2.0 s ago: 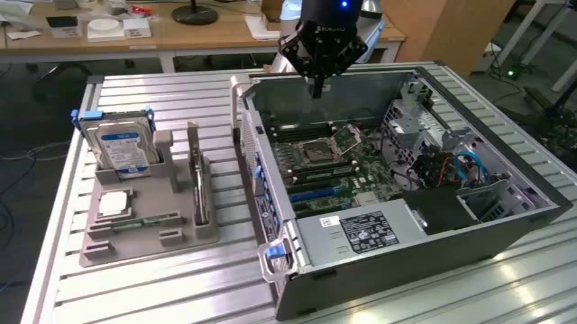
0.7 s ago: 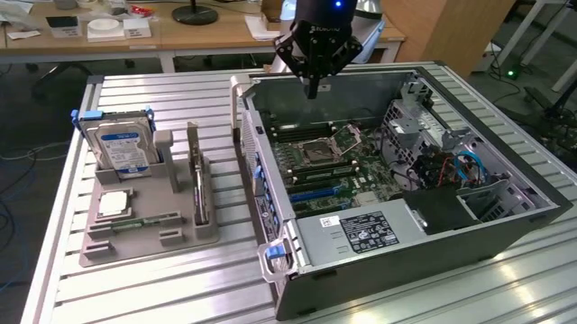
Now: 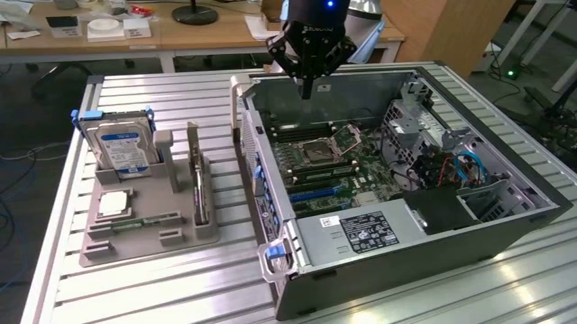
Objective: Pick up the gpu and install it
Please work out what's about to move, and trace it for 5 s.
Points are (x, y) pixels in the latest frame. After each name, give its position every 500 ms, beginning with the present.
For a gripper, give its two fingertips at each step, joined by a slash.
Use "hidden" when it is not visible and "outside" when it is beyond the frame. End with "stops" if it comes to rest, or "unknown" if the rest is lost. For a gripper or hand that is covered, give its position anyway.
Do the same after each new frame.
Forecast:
gripper: (303, 96)/(303, 96) (298, 97)/(298, 97) (292, 97)/(292, 97) (288, 98)/(288, 98) (284, 98)/(283, 98) (279, 98)/(279, 98) (275, 99)/(274, 99) (270, 99)/(270, 99) (264, 100)/(264, 100) (258, 100)/(258, 100) (250, 101)/(250, 101)

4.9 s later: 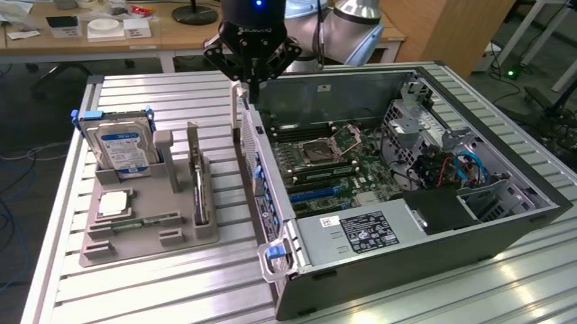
gripper: (252, 101)/(251, 101) (244, 102)/(244, 102) (236, 103)/(236, 103) (227, 104)/(227, 104) (219, 105)/(219, 105) (212, 105)/(212, 105) (207, 106)/(207, 106) (201, 107)/(201, 107) (195, 107)/(195, 107) (188, 108)/(188, 108) (182, 108)/(182, 108)

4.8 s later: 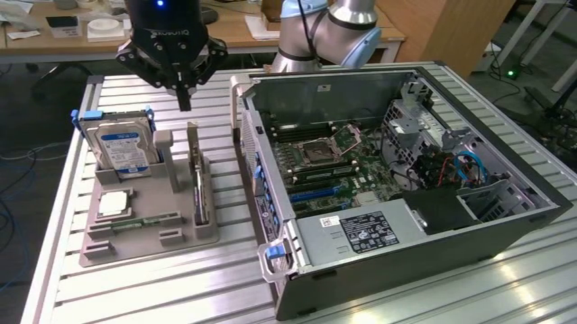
gripper: (184, 108)/(184, 108) (178, 109)/(178, 109) (178, 109)/(178, 109) (178, 109)/(178, 109) (178, 109)/(178, 109) (183, 109)/(173, 109) (191, 107)/(164, 109) (192, 107)/(163, 110) (192, 110)/(163, 112) (192, 113)/(163, 116) (191, 119)/(163, 121)

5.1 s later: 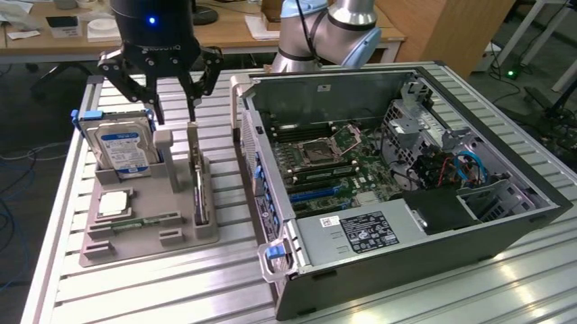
gripper: (191, 120)/(163, 123) (192, 125)/(164, 127) (193, 130)/(165, 132) (194, 134)/(166, 137) (194, 139)/(167, 142) (195, 143)/(168, 146) (196, 147)/(169, 150) (197, 151)/(171, 154) (200, 154)/(174, 158) (202, 157)/(176, 161) (202, 161)/(177, 164)

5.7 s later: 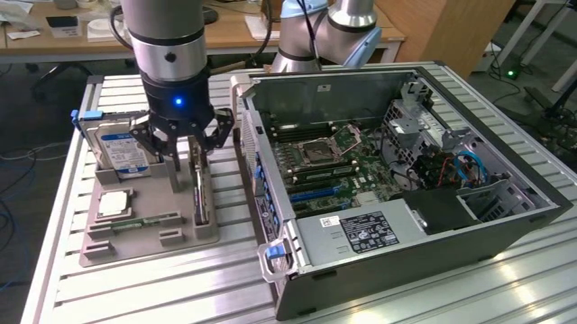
gripper: (204, 165)/(179, 168) (204, 166)/(180, 169) (205, 166)/(180, 169) (205, 166)/(180, 169) (205, 167)/(180, 170) (205, 171)/(181, 174) (206, 173)/(181, 177) (206, 175)/(182, 179) (206, 178)/(183, 182) stops

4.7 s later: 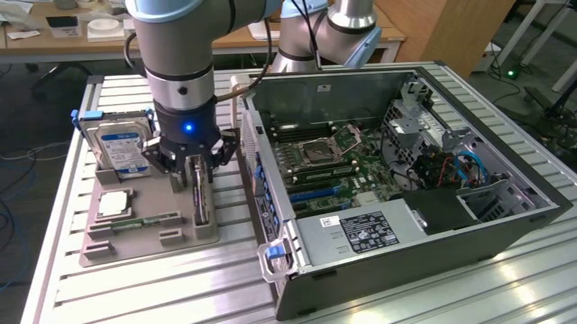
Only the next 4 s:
gripper: (210, 180)/(186, 183) (210, 181)/(187, 184) (210, 184)/(187, 187) (210, 185)/(188, 189) (210, 187)/(188, 190) (211, 187)/(188, 191) stops

